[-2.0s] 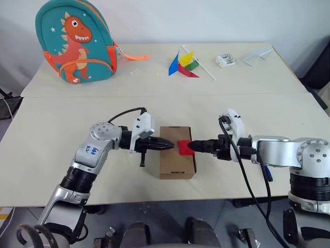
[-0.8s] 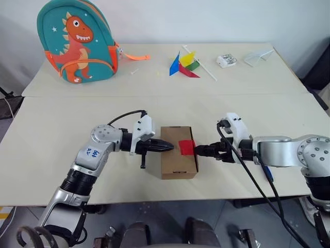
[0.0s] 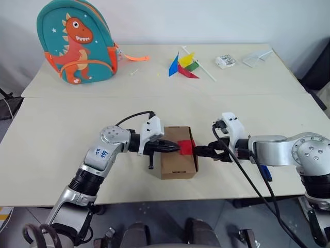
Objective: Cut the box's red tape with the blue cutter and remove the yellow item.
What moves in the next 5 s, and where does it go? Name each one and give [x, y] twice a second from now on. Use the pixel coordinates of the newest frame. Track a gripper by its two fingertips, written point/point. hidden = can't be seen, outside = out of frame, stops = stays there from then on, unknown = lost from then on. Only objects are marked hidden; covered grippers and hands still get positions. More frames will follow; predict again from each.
cardboard box with red tape: [178, 152] [185, 153] [184, 153] [184, 153] [182, 153] [179, 153] [177, 153] [177, 153] [179, 151] [187, 141] [188, 133]
left gripper: [180, 149]/[180, 147] [181, 149]/[181, 148] [179, 150]/[179, 148] [178, 150]/[178, 148] [176, 151]/[176, 149] [175, 151]/[175, 150] [174, 151]/[174, 150] [174, 151]/[174, 149] [175, 147]/[175, 146] [175, 137]/[175, 136] [167, 145]/[167, 144]
right gripper: [193, 150]/[194, 149] [203, 154]/[204, 152] [203, 148]/[203, 146] [199, 144]/[200, 142] [195, 150]/[195, 148] [193, 152]/[193, 151] [189, 153]/[189, 152] [187, 155]/[187, 153] [188, 153]/[188, 152] [197, 141]/[198, 139] [196, 131]/[196, 129]

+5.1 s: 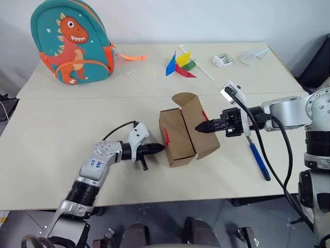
cardboard box with red tape: [188, 131] [187, 130] [186, 129] [181, 134] [181, 132] [181, 130] [181, 132] [183, 132] [186, 129] [190, 129] [190, 129]
left gripper: [164, 148]/[164, 146] [165, 145]/[165, 144] [158, 136]/[158, 134] [168, 132]/[168, 131] [154, 134]/[154, 132] [148, 138]/[148, 137] [146, 147]/[146, 146] [147, 147]/[147, 145] [142, 146]/[141, 144] [81, 159]/[75, 145] [125, 150]/[123, 125]
right gripper: [195, 129]/[195, 128] [193, 127]/[193, 125] [197, 124]/[198, 123] [198, 128]/[198, 127] [201, 127]/[202, 125] [203, 124]/[204, 123] [201, 124]/[202, 122] [198, 129]/[199, 128] [212, 111]/[226, 101] [228, 145]/[234, 115] [230, 172]/[229, 135]

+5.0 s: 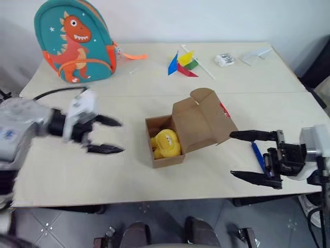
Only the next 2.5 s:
cardboard box with red tape: [190, 129] [190, 129] [197, 129] [200, 129] [203, 131] [203, 132]
yellow plush toy: [166, 144] [166, 144] [171, 145] [171, 120] [121, 112] [71, 144]
left gripper: [125, 150]/[123, 125] [164, 151]/[159, 133] [170, 148]/[166, 137] [169, 121]/[167, 117] [120, 114]/[118, 112] [71, 146]/[70, 144]
right gripper: [230, 172]/[229, 135] [225, 167]/[225, 129] [222, 161]/[226, 128] [223, 155]/[228, 123] [213, 153]/[218, 121] [197, 157]/[201, 124]

